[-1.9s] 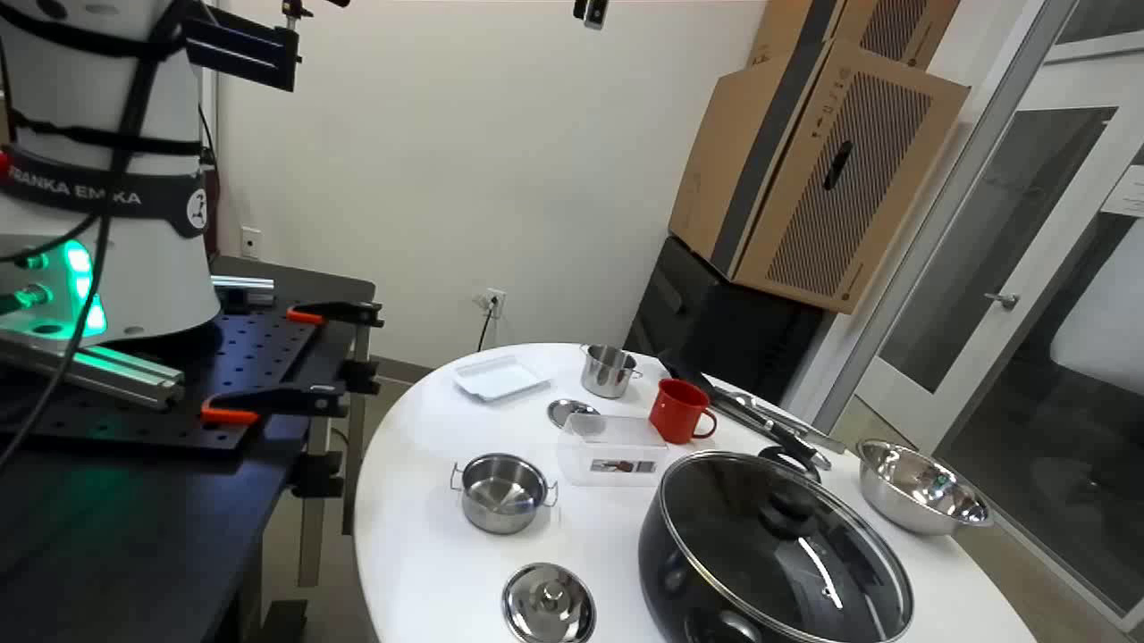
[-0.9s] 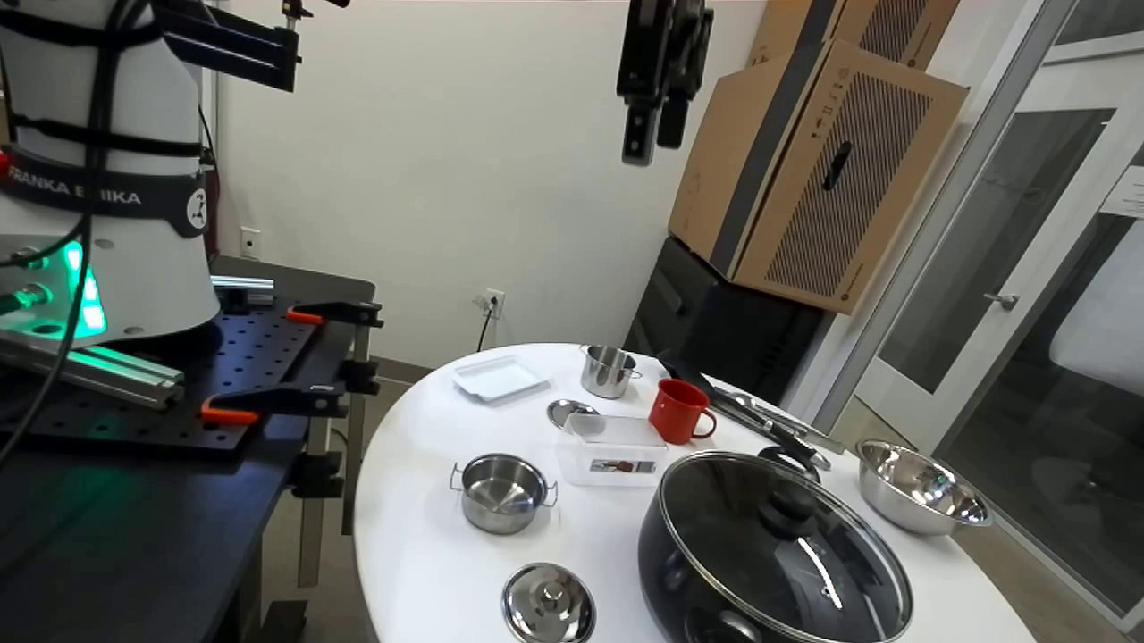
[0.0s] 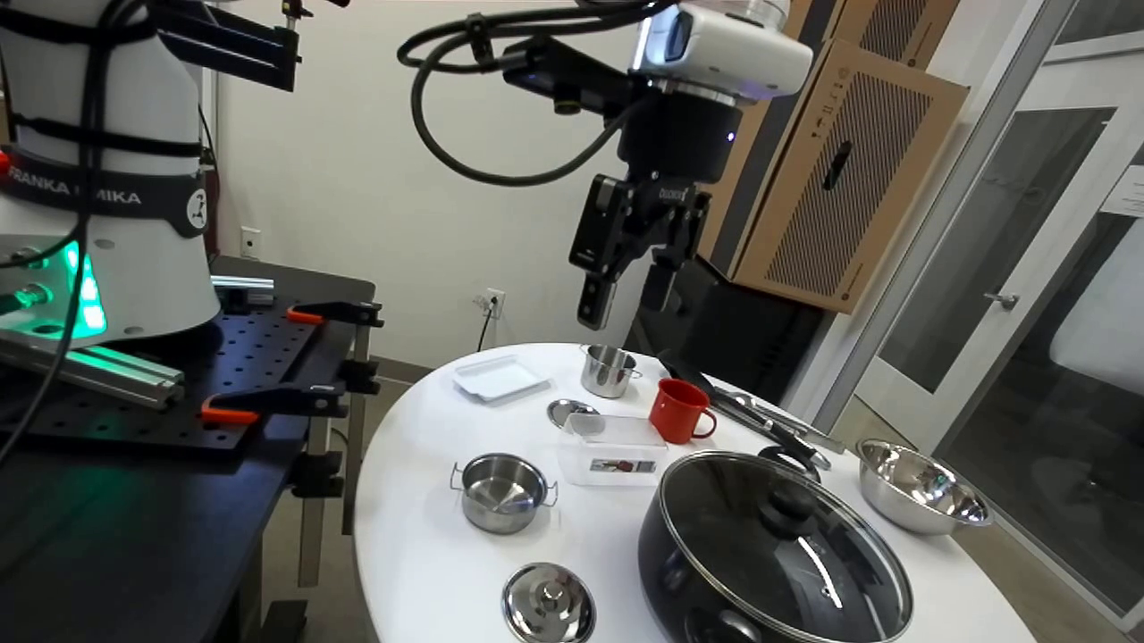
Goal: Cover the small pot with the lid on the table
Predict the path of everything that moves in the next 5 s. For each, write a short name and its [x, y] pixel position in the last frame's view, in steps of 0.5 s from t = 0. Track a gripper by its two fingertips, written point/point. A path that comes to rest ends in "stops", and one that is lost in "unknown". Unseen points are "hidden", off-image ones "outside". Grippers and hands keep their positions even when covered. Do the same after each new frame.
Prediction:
gripper: [594, 330]/[650, 314] [586, 427]/[651, 404] [539, 560]/[611, 530] [524, 607]/[589, 575] [520, 615]/[582, 583] [512, 615]/[574, 583] [514, 615]/[574, 580] [514, 615]/[574, 581] [511, 607]/[569, 573] [520, 613]/[554, 593] [538, 609]/[543, 606]

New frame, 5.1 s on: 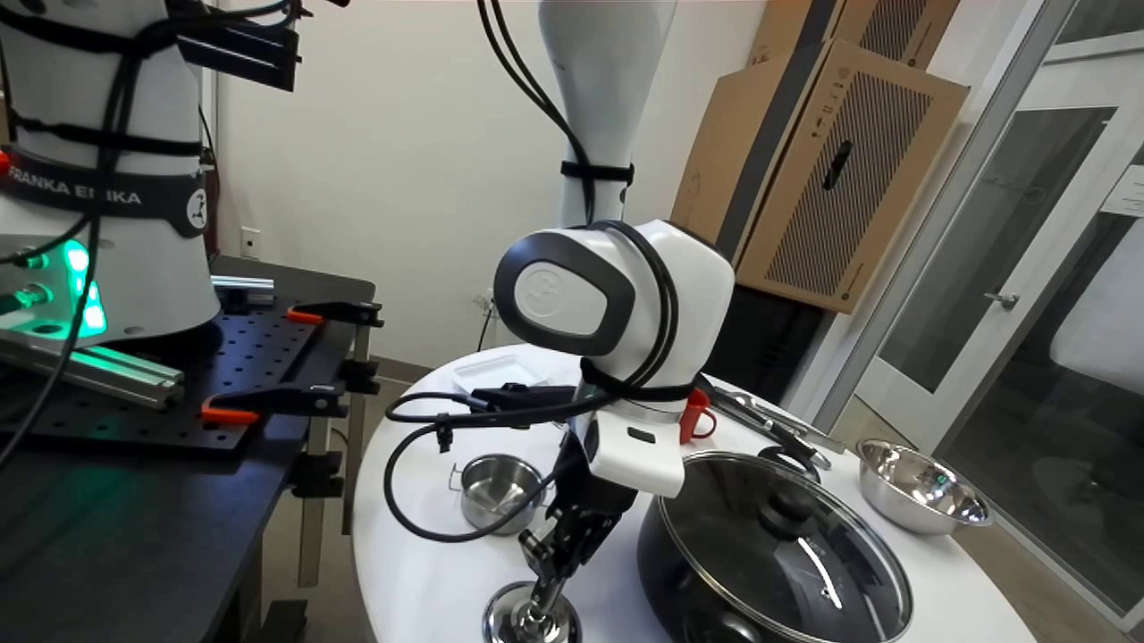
small steel lid with knob: [533, 623] [534, 622] [534, 622] [534, 622] [528, 631] [524, 636] [538, 631] [553, 607] [540, 562] [526, 517] [496, 477]
gripper: [540, 608]/[543, 606] [556, 602]/[558, 600] [532, 608]/[569, 582] [496, 625]/[558, 583] [500, 640]/[540, 612] [517, 634]/[529, 625] [530, 631]/[542, 622] [552, 609]/[563, 600] [549, 564]/[558, 556] [526, 511]/[533, 504] [493, 466]/[498, 461]

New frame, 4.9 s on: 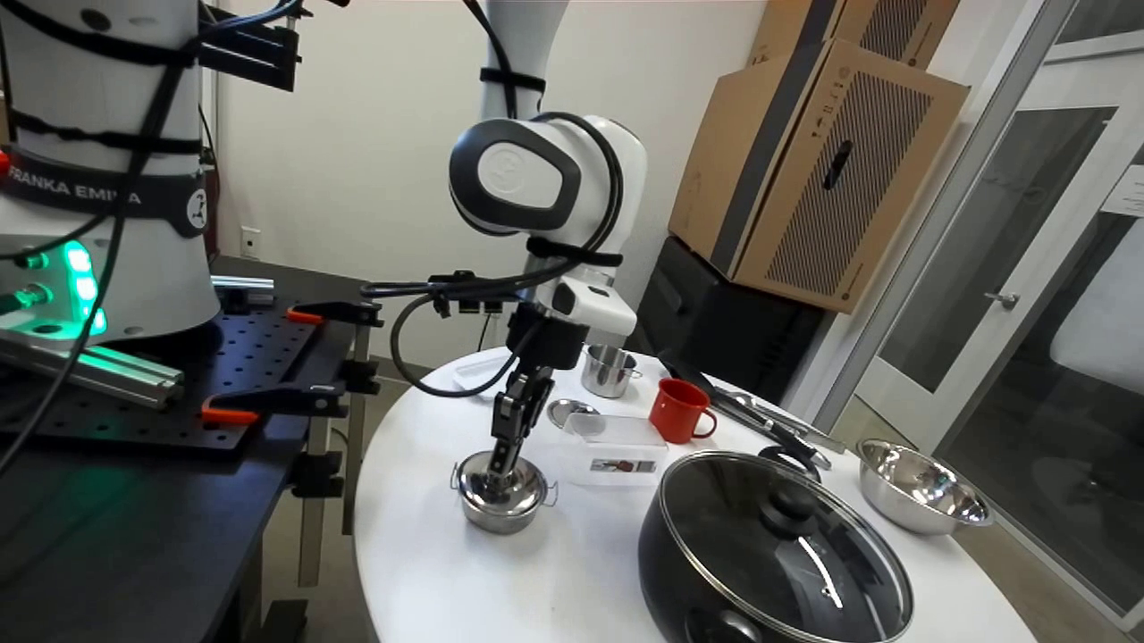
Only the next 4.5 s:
gripper: [501, 475]/[506, 470] [490, 454]/[494, 450] [495, 462]/[499, 458] [505, 466]/[510, 462] [507, 474]/[511, 470] [508, 477]/[512, 473] [508, 476]/[512, 472] [505, 472]/[509, 468] [504, 473]/[514, 462] [507, 475]/[531, 453]

